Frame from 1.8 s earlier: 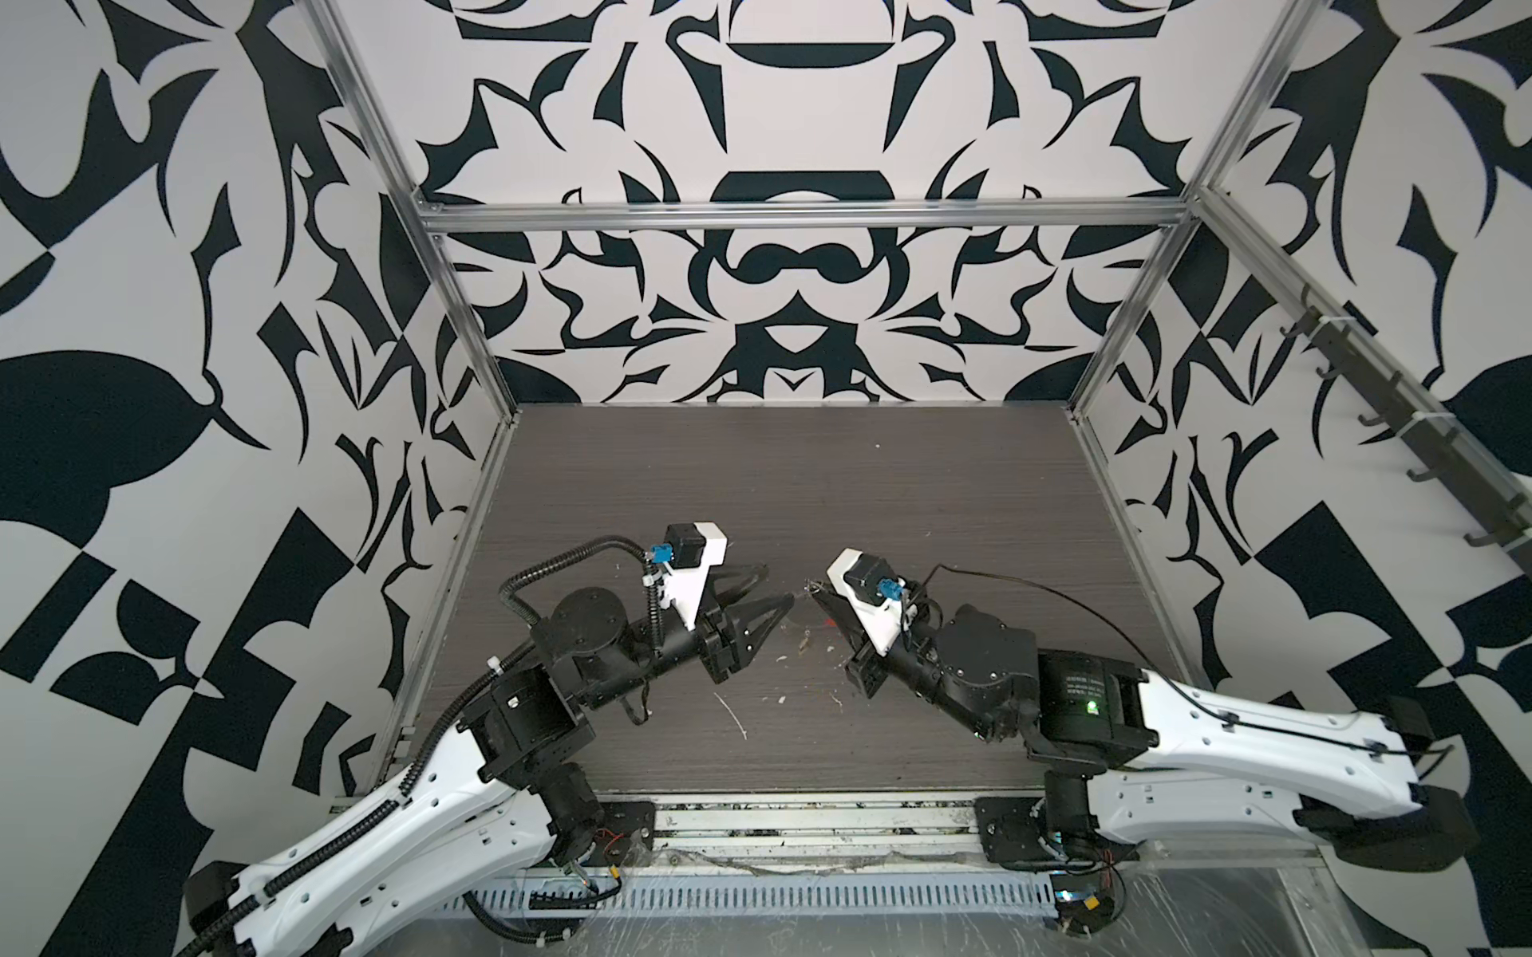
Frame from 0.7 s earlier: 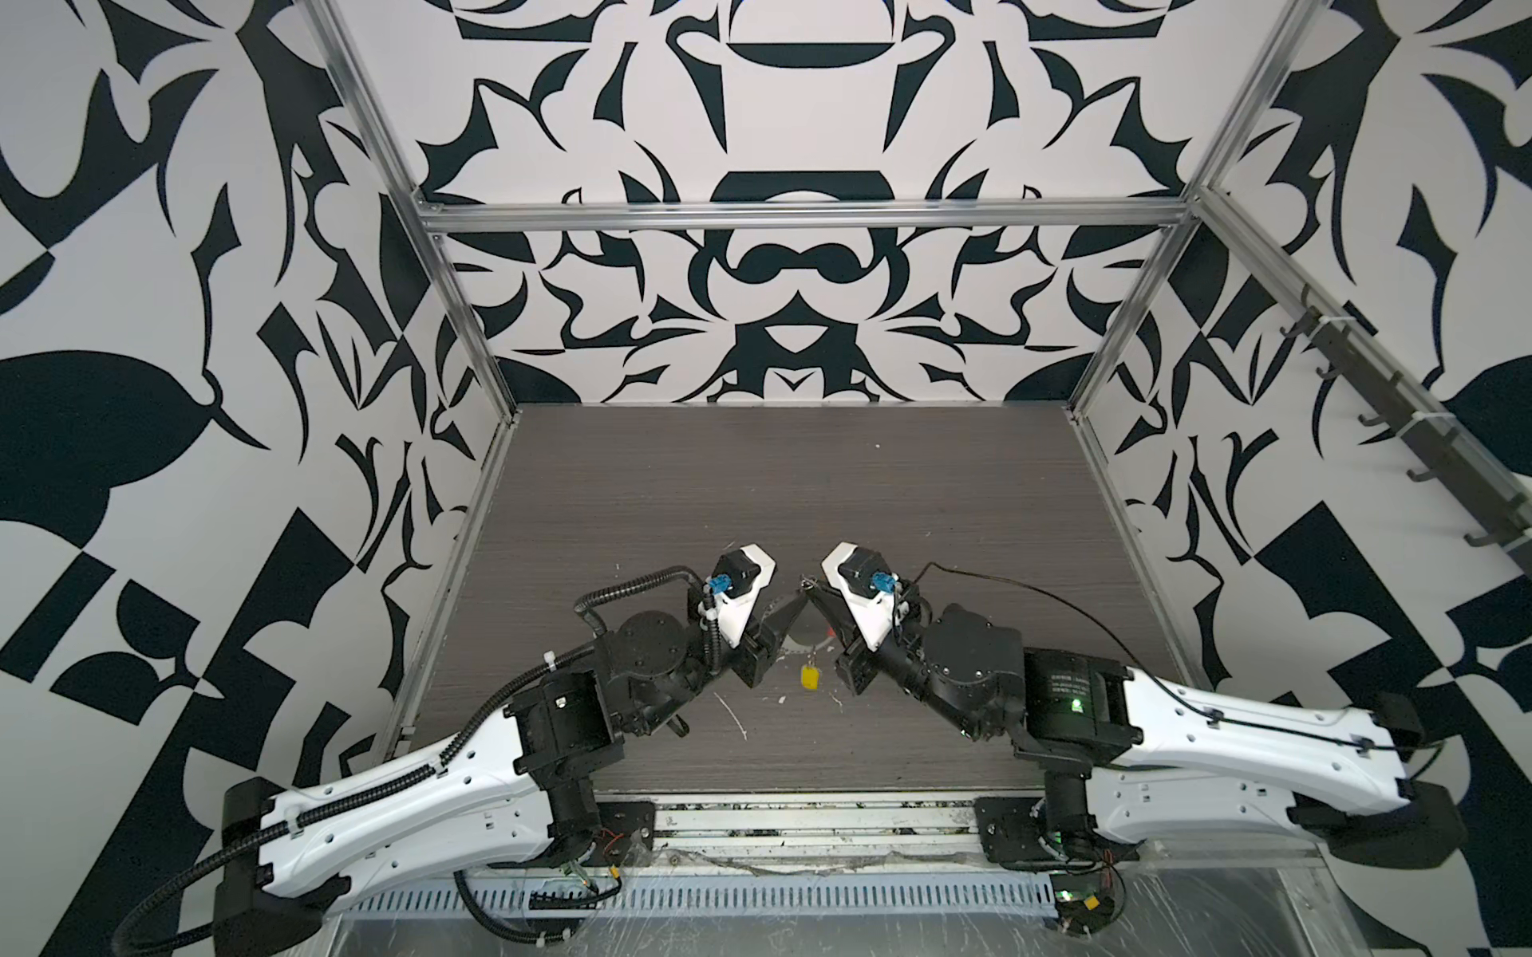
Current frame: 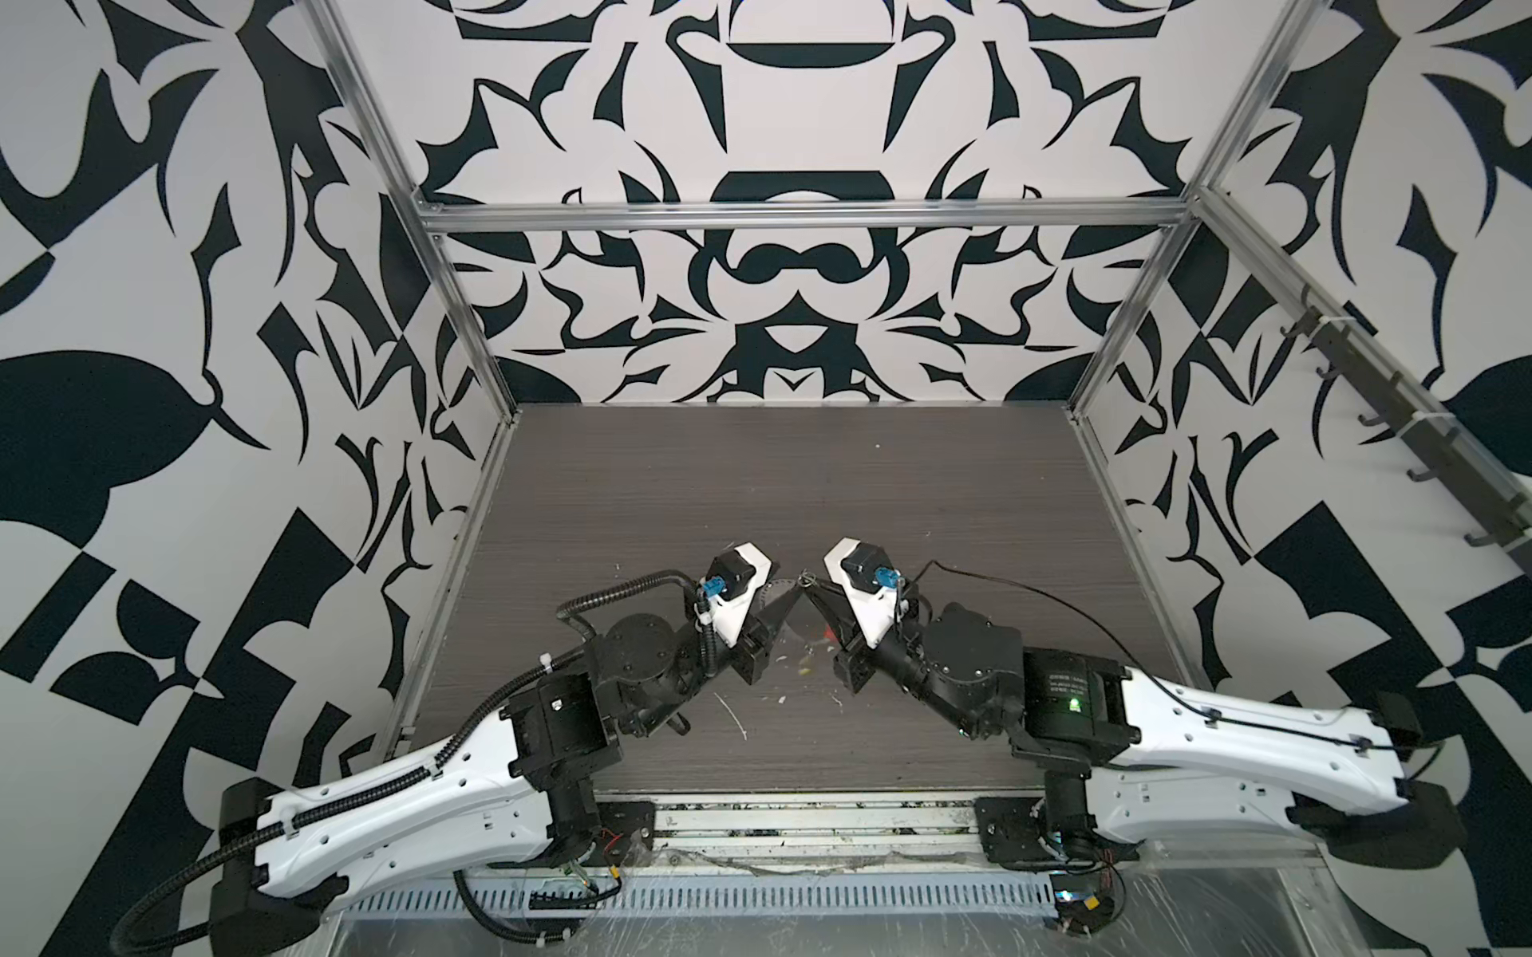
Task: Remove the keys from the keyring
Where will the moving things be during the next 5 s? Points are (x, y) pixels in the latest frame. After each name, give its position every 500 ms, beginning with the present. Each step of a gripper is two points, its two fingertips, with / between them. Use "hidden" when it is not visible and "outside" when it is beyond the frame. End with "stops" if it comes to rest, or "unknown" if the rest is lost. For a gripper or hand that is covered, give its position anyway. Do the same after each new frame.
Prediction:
yellow-capped key: (804, 668) (780, 660) hidden hidden hidden (826, 661) (809, 674) (818, 668) (835, 662) (831, 667) (823, 667)
robot's left gripper: (780, 566)/(801, 586) (785, 573)/(802, 590) (799, 584)/(803, 589) (805, 590)/(805, 590) (811, 600)/(811, 600) (818, 618)/(818, 618) (802, 602)/(813, 616) (796, 590)/(824, 622) (770, 562)/(826, 610) (771, 572)/(803, 603) (803, 580)/(824, 605)

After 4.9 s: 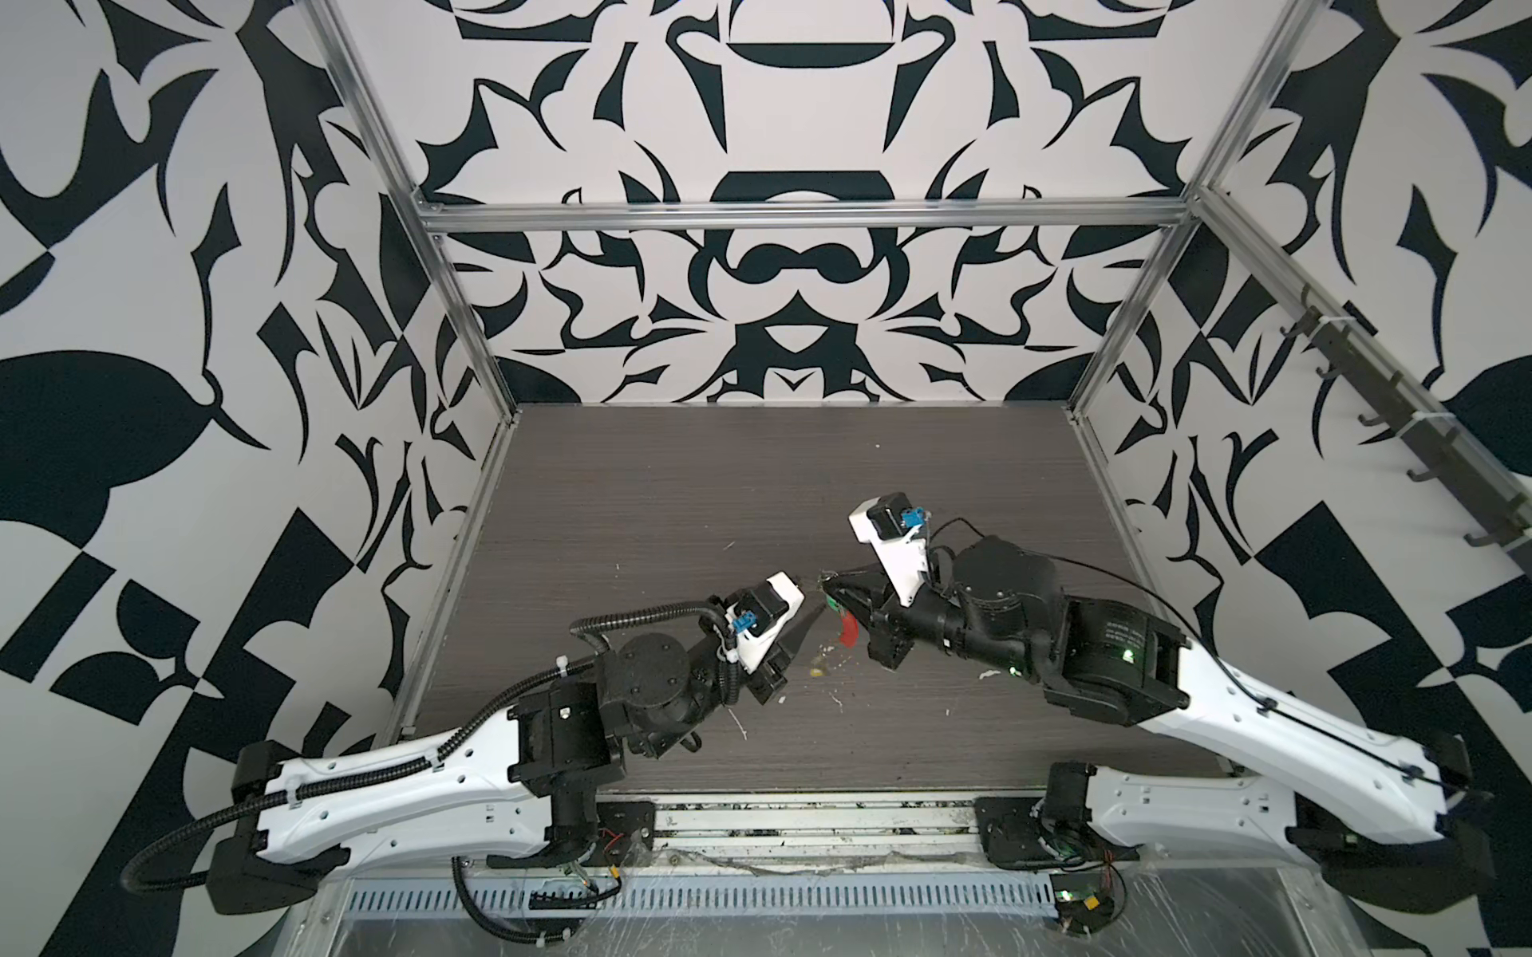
robot's left gripper: (801, 580)/(823, 606) (814, 584)/(827, 600) (817, 584)/(822, 590) (812, 577)/(822, 588) (816, 583)/(816, 583) (816, 594)/(816, 594) (814, 603)/(814, 603) (817, 612)/(817, 613) stops

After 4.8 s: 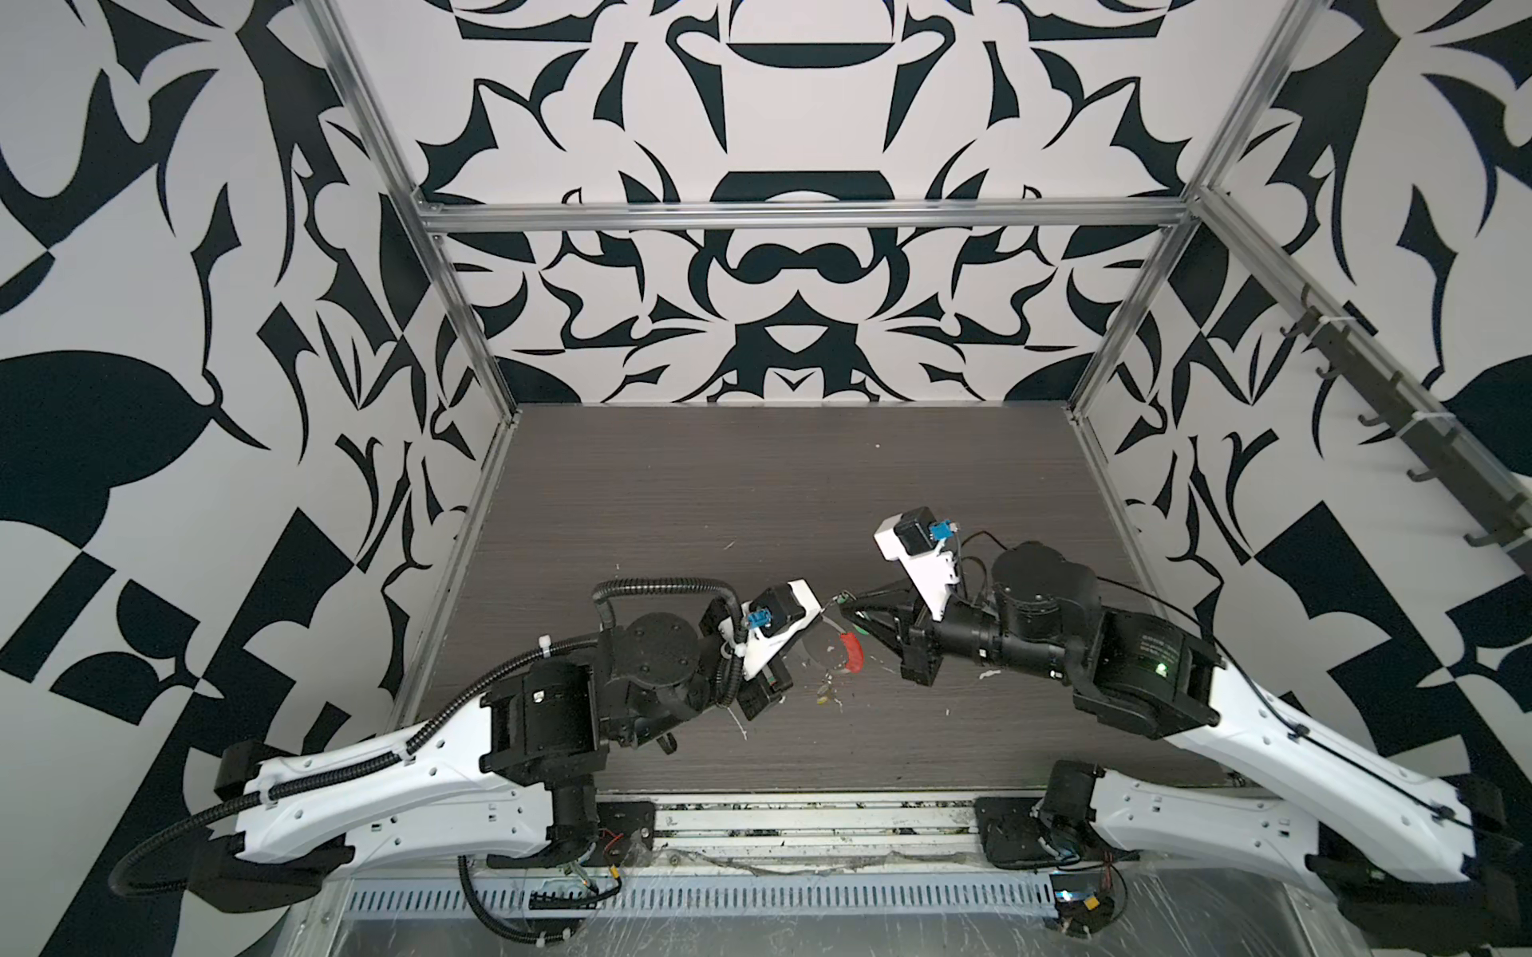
large metal keyring with red sleeve: (835, 639) (833, 651) (828, 651) (836, 639) (837, 617) (833, 611) (828, 604) (818, 598) stops
yellow-capped key: (826, 694) (812, 696) (812, 700) (829, 681) (833, 656) hidden hidden (826, 658) hidden hidden (802, 677)
green-capped key: (850, 622) (850, 639) (850, 641) (851, 630) (849, 612) (842, 597) (834, 585) (825, 579) (814, 581) stops
robot's left gripper: (820, 618)/(820, 618) (816, 617)/(816, 617) (817, 603)/(834, 630) (801, 596)/(829, 636) (814, 604)/(841, 643) (818, 599)/(845, 631) (784, 564)/(815, 586) (782, 580)/(810, 605) (796, 585)/(819, 610) (789, 566)/(815, 587) (796, 563)/(804, 569)
robot's right gripper: (843, 606)/(844, 605) (837, 623)/(838, 622) (838, 629)/(839, 628) (841, 620)/(841, 619) (846, 584)/(847, 583) (841, 566)/(841, 565) (831, 567)/(832, 566) (822, 557)/(823, 557) (807, 562)/(808, 562) stops

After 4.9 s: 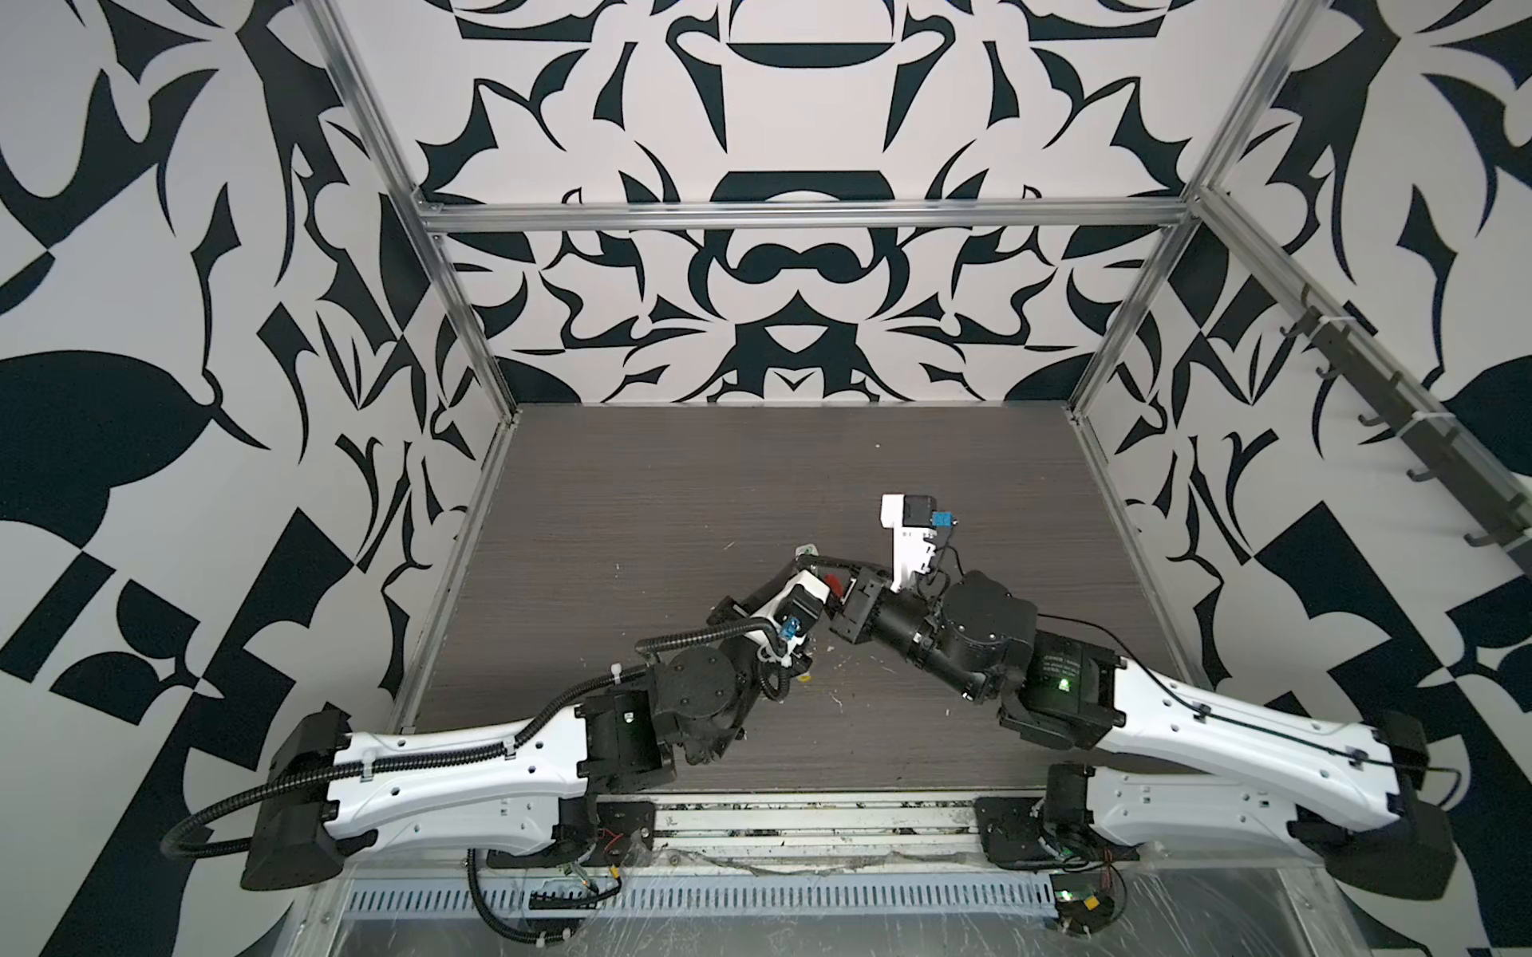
large metal keyring with red sleeve: (814, 593) (797, 574) (802, 610) (808, 634) (815, 657) (818, 674) (817, 685) (816, 702) (816, 717) (815, 725) (813, 735)
yellow-capped key: (802, 677) hidden hidden hidden (803, 703) (820, 713) (816, 717) (810, 727) (807, 739) (807, 757) (809, 771)
green-capped key: (812, 577) (802, 572) (812, 589) (829, 619) (844, 647) (849, 664) (854, 673) (839, 686) (834, 703) (831, 717) (818, 725)
robot's left gripper: (794, 561)/(808, 571) (791, 563)/(792, 564) (799, 597)/(800, 598) (810, 624)/(810, 624) (817, 656)/(817, 656) (819, 675)/(819, 675) (823, 682)/(823, 682) (826, 692)/(826, 692) (826, 702)/(826, 703) (823, 708)/(824, 709) (821, 718)/(821, 718)
robot's right gripper: (800, 562)/(801, 562) (799, 563)/(799, 563) (805, 581)/(806, 581) (820, 598)/(820, 597) (829, 626)/(830, 626) (834, 644)/(834, 643) (837, 654)/(838, 652) (848, 659)/(850, 646) (850, 681)/(848, 653) (842, 696)/(837, 674) (828, 718)/(823, 701)

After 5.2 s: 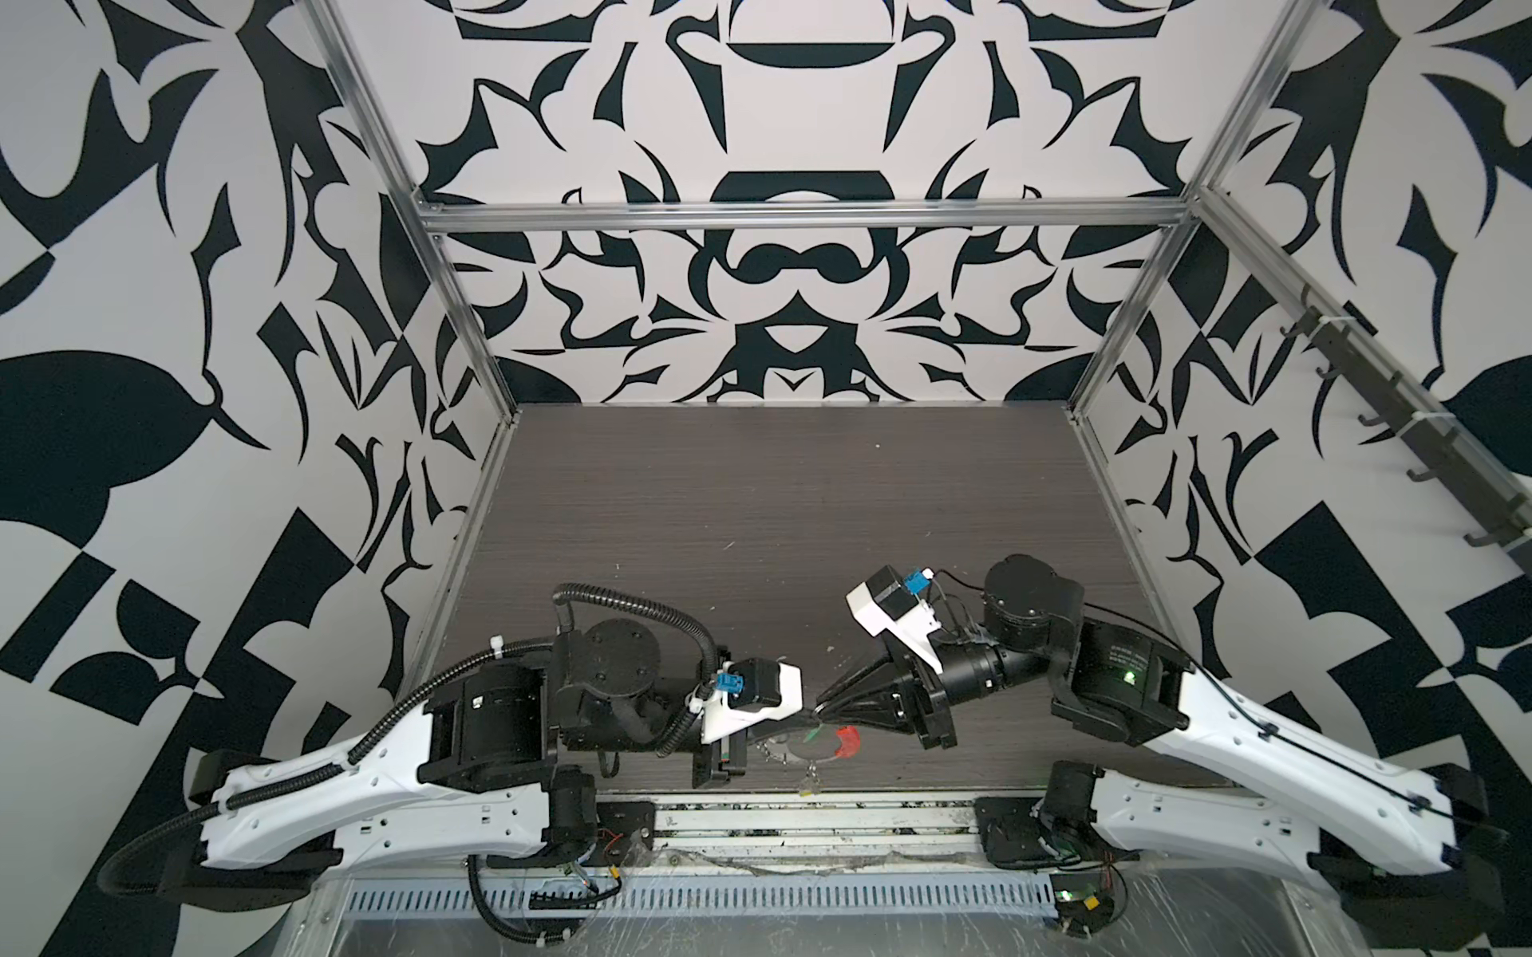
large metal keyring with red sleeve: (812, 742) (800, 773) (819, 674) (819, 696) (820, 715) (816, 703) (814, 699) (818, 707) (821, 716) stops
yellow-capped key: (812, 775) (816, 907) (834, 698) (818, 725) (816, 772) (833, 732) (835, 696) (827, 723) (819, 749) (821, 758) (823, 766)
green-capped key: (809, 727) (809, 720) (825, 670) (819, 678) (822, 690) (819, 684) (821, 699) stops
robot's left gripper: (817, 719)/(817, 720) (793, 658)/(803, 701) (815, 640)/(825, 665) (808, 651)/(817, 676) (819, 664)/(825, 682) (802, 646)/(812, 670) (804, 649)/(813, 675) (815, 670)/(817, 679) (819, 675)/(822, 686) (826, 683)/(826, 683) (835, 679)/(837, 689)
robot's right gripper: (826, 715)/(824, 709) (819, 688)/(819, 687) (822, 653)/(822, 653) (824, 658)/(824, 658) (825, 660)/(825, 660) (825, 662)/(825, 662) (828, 671)/(828, 671) stops

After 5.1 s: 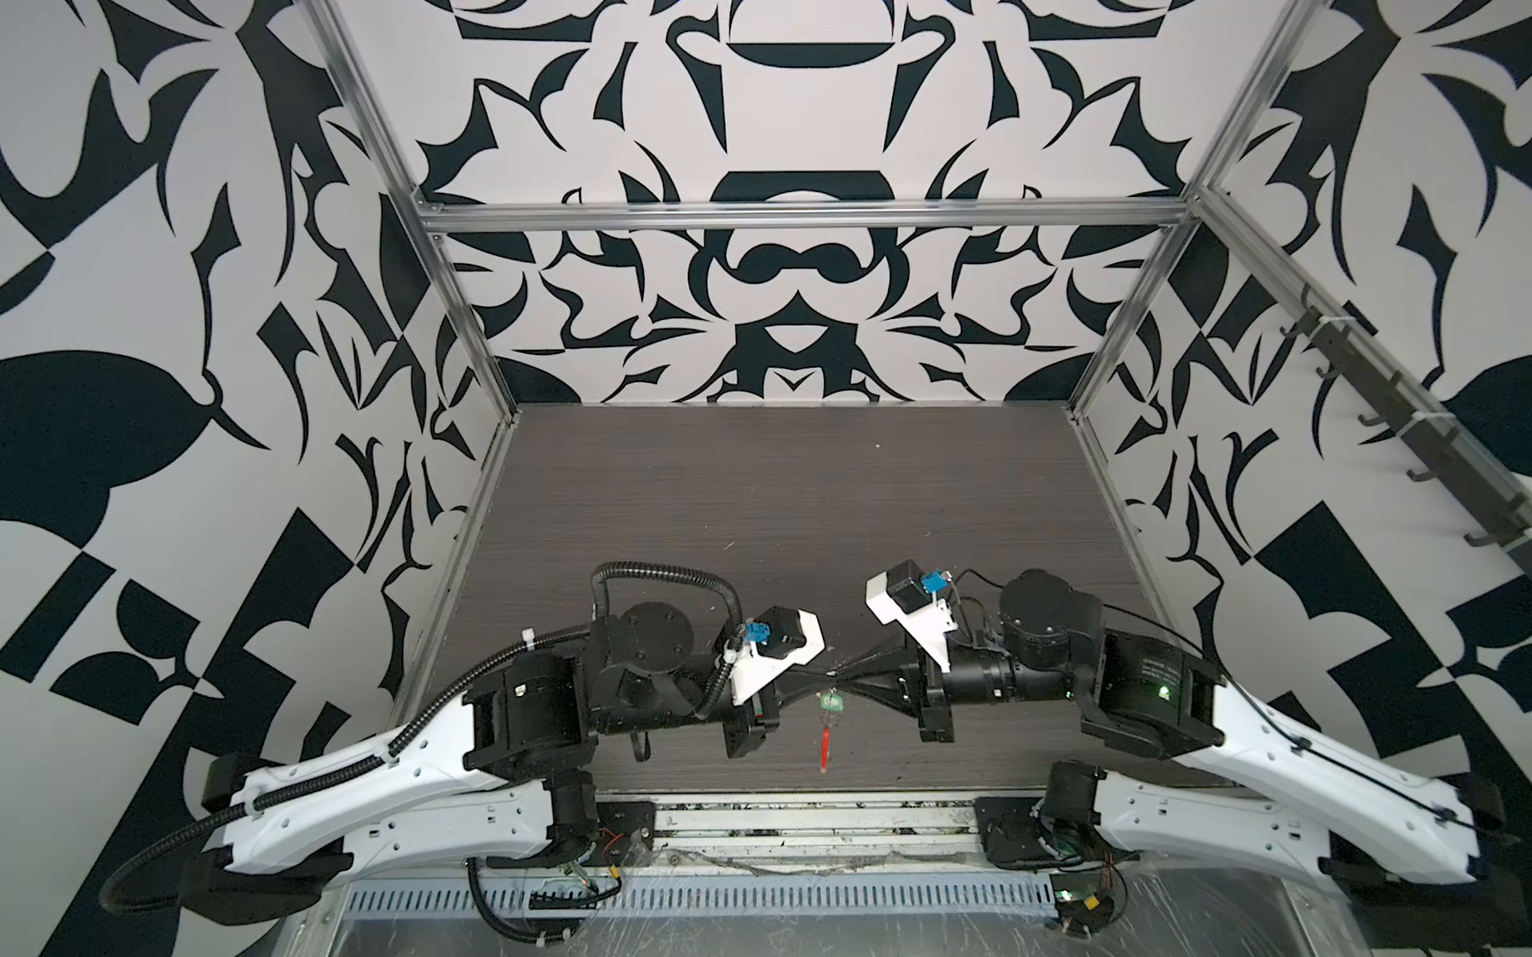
large metal keyring with red sleeve: (828, 725) (839, 711) (838, 691) (833, 671) (828, 669) (834, 671) (833, 671) (826, 672) (829, 667) (827, 661) (816, 656)
yellow-capped key: (823, 768) (840, 742) (827, 736) (818, 708) (824, 698) (834, 706) (826, 711) (812, 736) (824, 721) (823, 707) (797, 699)
green-capped key: (831, 703) (836, 697) (839, 670) (831, 652) (827, 652) (830, 651) (835, 643) (845, 633) stops
robot's left gripper: (834, 682)/(835, 685) (838, 678)/(838, 679) (841, 641)/(841, 641) (836, 629)/(836, 629) (828, 628)/(828, 629) (830, 631)/(830, 631) (829, 629)/(830, 629) (823, 626)/(823, 626) (823, 620)/(823, 620) (819, 611)/(819, 612) (806, 611)/(806, 611)
robot's right gripper: (836, 677)/(836, 677) (840, 677)/(841, 663) (857, 650)/(865, 621) (868, 639)/(882, 608) (832, 665)/(845, 628) (817, 670)/(827, 635) (824, 646)/(824, 645) (837, 644)/(837, 643) (839, 637)/(839, 636) stops

